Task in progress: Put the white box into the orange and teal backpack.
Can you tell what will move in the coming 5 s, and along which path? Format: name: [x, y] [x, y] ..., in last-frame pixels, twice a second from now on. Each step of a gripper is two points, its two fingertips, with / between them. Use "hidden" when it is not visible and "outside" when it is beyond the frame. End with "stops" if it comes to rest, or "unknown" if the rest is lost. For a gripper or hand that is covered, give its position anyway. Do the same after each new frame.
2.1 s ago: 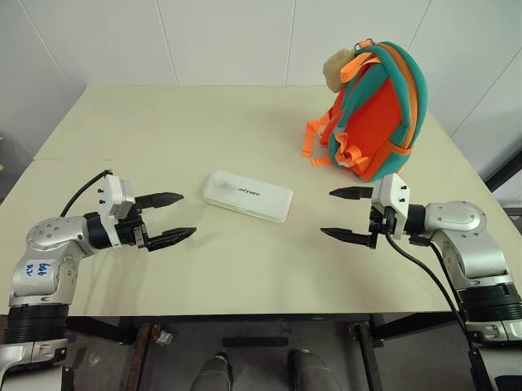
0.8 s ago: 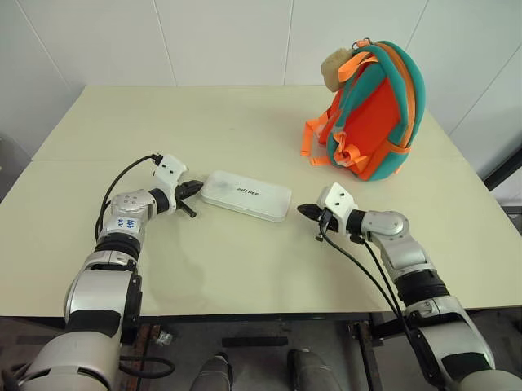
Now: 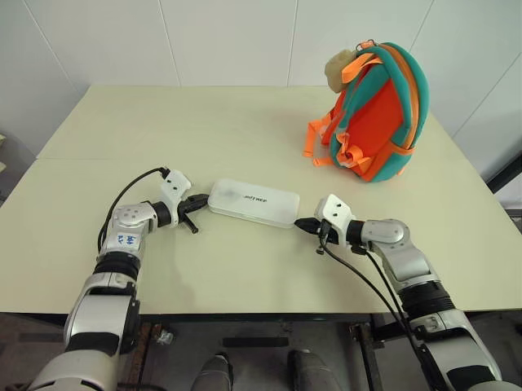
white box: [254, 203] [270, 221] [280, 226] [282, 230] [285, 231] [285, 232] [281, 230] [277, 228] [259, 221] [230, 210] [207, 202]
left gripper: [209, 195]/[210, 198] [223, 221]/[223, 224] [232, 231]/[232, 234] [231, 228]/[229, 232] [230, 221]/[226, 228] [234, 223]/[228, 231] [248, 223]/[241, 232] [261, 223]/[255, 232] [248, 220]/[243, 227] [220, 214]/[216, 221] [197, 210]/[195, 217]
right gripper: [294, 221]/[294, 223] [318, 234]/[316, 237] [329, 236]/[328, 239] [334, 233]/[331, 243] [338, 224]/[333, 243] [338, 219]/[332, 245] [331, 223]/[325, 250] [324, 227]/[319, 256] [323, 206]/[317, 228] [324, 164]/[316, 176] [324, 128]/[314, 131]

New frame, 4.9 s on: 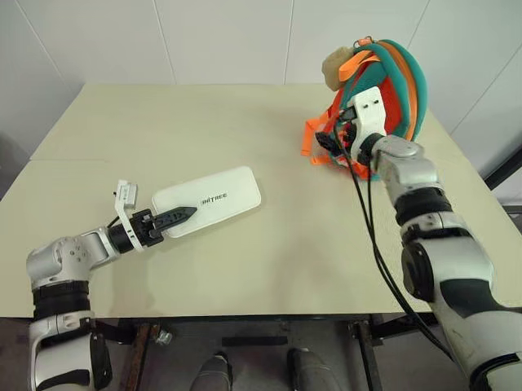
white box: [207, 201] [206, 203] [214, 205] [229, 205] [227, 206] [221, 207] [239, 205] [257, 203] [265, 205] [266, 205] [259, 204]
orange and teal backpack: [375, 112] [364, 109] [369, 109] [376, 110] [375, 110] [379, 114] [412, 135] [445, 156] [460, 177] [467, 184] [465, 181]
beige plush zipper charm: [339, 68] [328, 66] [332, 66] [335, 72] [335, 72] [337, 76] [365, 93] [392, 110] [411, 133] [420, 140] [421, 137]
left gripper: [197, 209]/[195, 216] [197, 213]/[194, 219] [204, 213]/[201, 220] [217, 213]/[215, 219] [216, 214]/[213, 221] [210, 216]/[208, 223] [227, 213]/[224, 220] [243, 211]/[240, 217] [251, 212]/[248, 219] [252, 212]/[249, 218] [245, 211]/[242, 218]
right gripper: [325, 130]/[315, 134] [321, 117]/[309, 121] [348, 106]/[336, 106] [393, 116]/[380, 114] [399, 133]/[386, 134] [400, 136]/[387, 139] [445, 158]/[433, 162] [489, 179]/[479, 184] [508, 206]/[499, 212] [520, 218]/[512, 224] [492, 204]/[469, 214]

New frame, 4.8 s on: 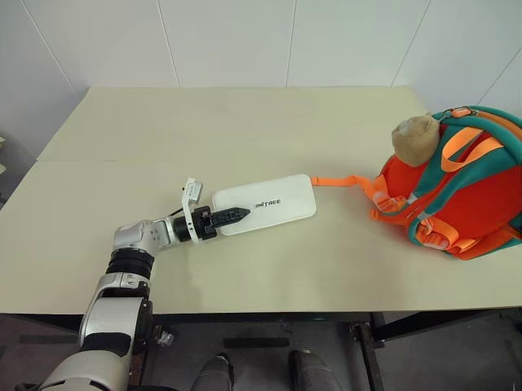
white box: [264, 204] [251, 204] [244, 204] [239, 202] [232, 197] [215, 192] [192, 180] [171, 148] [187, 146] [230, 156] [273, 165]
orange and teal backpack: [465, 182] [466, 178] [463, 177] [459, 176] [455, 171] [408, 165] [338, 161] [325, 174] [321, 181] stops
beige plush zipper charm: [416, 140] [427, 132] [422, 128] [415, 127] [417, 119] [361, 117] [276, 130] [279, 162] [275, 177] [272, 178] [269, 180]
left gripper: [250, 211]/[247, 218] [238, 211]/[235, 218] [232, 212]/[229, 218] [228, 210]/[225, 216] [221, 206]/[219, 213] [205, 200]/[203, 208] [183, 190]/[182, 198] [160, 167]/[160, 178] [176, 163]/[176, 176] [219, 166]/[218, 181] [263, 169]/[259, 186]
right gripper: [520, 218]/[507, 225] [449, 184]/[411, 199] [444, 188]/[406, 203] [433, 178]/[398, 188] [415, 159]/[390, 165] [350, 147]/[336, 152] [276, 153]/[273, 157] [300, 194]/[297, 199] [305, 214]/[302, 219] [302, 217]/[299, 222] [299, 220]/[296, 225]

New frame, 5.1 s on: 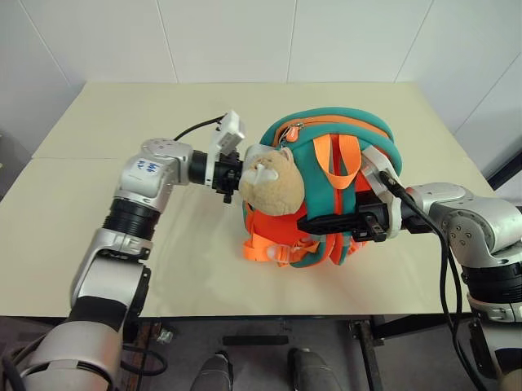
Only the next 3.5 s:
beige plush zipper charm: [272, 181] [266, 186] [270, 184] [272, 180] [272, 176] [210, 169] [218, 199] [224, 225]
left gripper: [276, 169]/[272, 187] [255, 169]/[252, 198] [241, 176]/[240, 211] [254, 175]/[256, 204] [264, 177]/[268, 194] [200, 169]/[203, 182] [206, 194]/[214, 213] [210, 211]/[219, 241]
right gripper: [299, 220]/[296, 225] [299, 221]/[296, 226] [299, 221]/[296, 226] [299, 218]/[296, 223] [299, 216]/[295, 220] [298, 222]/[295, 226] [318, 217]/[302, 231] [338, 209]/[321, 240]

